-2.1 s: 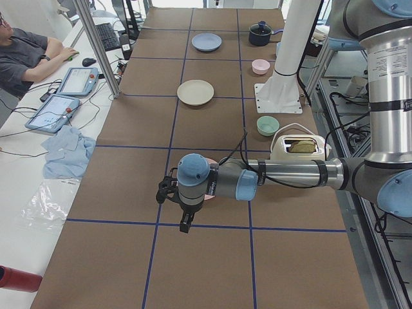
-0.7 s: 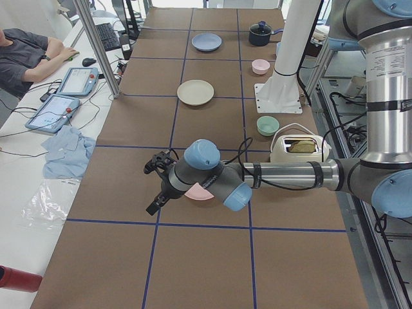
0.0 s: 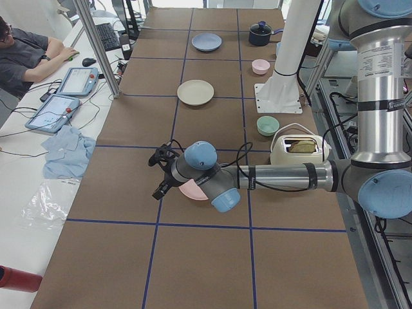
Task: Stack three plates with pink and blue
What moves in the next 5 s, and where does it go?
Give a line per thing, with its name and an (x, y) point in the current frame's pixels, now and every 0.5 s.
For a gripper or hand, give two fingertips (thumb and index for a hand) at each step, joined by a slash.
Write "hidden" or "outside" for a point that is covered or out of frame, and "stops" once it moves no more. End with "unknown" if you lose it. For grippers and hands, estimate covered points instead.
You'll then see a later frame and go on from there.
pink plate: (199, 178) (199, 178) (199, 178) (200, 176) (202, 172) (198, 149) (194, 126) (192, 98) (193, 88) (195, 91) (196, 91)
human hand on the left: (73, 50)/(79, 53) (73, 50)/(79, 53) (73, 50)/(79, 53) (73, 50)/(79, 53) (73, 50)/(79, 53) (73, 50)/(79, 53) (73, 50)/(79, 53) (73, 50)/(79, 53) (73, 50)/(79, 53) (73, 50)/(79, 53) (55, 45)/(57, 46)
robot's left gripper: (153, 193)/(167, 176) (177, 205)/(187, 187) (187, 202)/(193, 185) (191, 201)/(195, 189) (194, 192)/(194, 192) (193, 177)/(193, 176) (184, 142)/(185, 141) (185, 108)/(186, 107) (190, 100)/(190, 99) (195, 100)/(195, 100) (195, 103)/(196, 96)

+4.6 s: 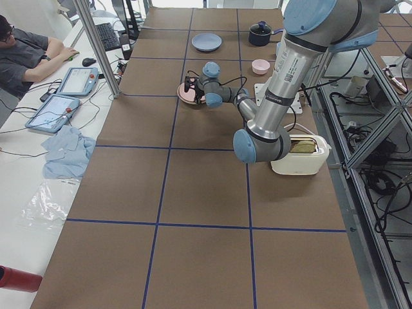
blue plate: (207, 42) (207, 42) (207, 42) (207, 42) (207, 42) (207, 42) (207, 43) (208, 45) (197, 49) (191, 57) (195, 72)
human hand on the left: (73, 50)/(79, 53) (52, 44)/(54, 45) (30, 39)/(28, 37) (11, 34)/(6, 30) (12, 35)/(7, 32) (14, 37)/(8, 33) (14, 36)/(9, 33) (13, 33)/(8, 30) (10, 31)/(5, 27) stops
robot's left gripper: (195, 101)/(195, 100) (195, 103)/(195, 95) (190, 102)/(195, 89) (176, 112)/(187, 101) (171, 118)/(183, 108) stops
robot's right gripper: (205, 3)/outside (205, 4)/outside (206, 12)/(205, 8) (209, 26)/(209, 22) (211, 34)/(211, 31) (212, 37)/(212, 34) (212, 38)/(212, 36) (209, 37)/(209, 37) (199, 35)/(199, 35) (195, 52)/(195, 52) (199, 67)/(199, 67)

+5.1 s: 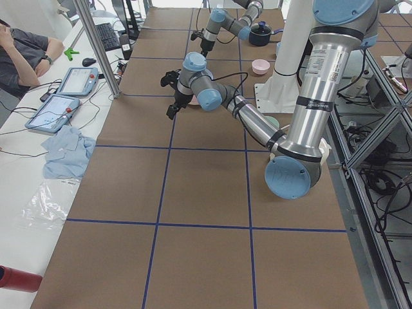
blue plate: (196, 76) (196, 85) (196, 89) stops
robot's left gripper: (171, 118)/(183, 108) (171, 118)/(183, 108) (171, 119)/(183, 108) (171, 125)/(183, 115) (167, 148)/(177, 135) (157, 183)/(170, 168) (158, 219)/(171, 199) (167, 228)/(177, 207) (172, 224)/(182, 202) (174, 223)/(183, 201) (177, 228)/(186, 205)
robot's right gripper: (199, 70)/(199, 70) (200, 74)/(201, 74) (198, 74)/(200, 69) (189, 57)/(191, 51) (182, 33)/(183, 26) (191, 13)/(189, 6) (210, 8)/(208, 2) (218, 7)/(217, 2) stops

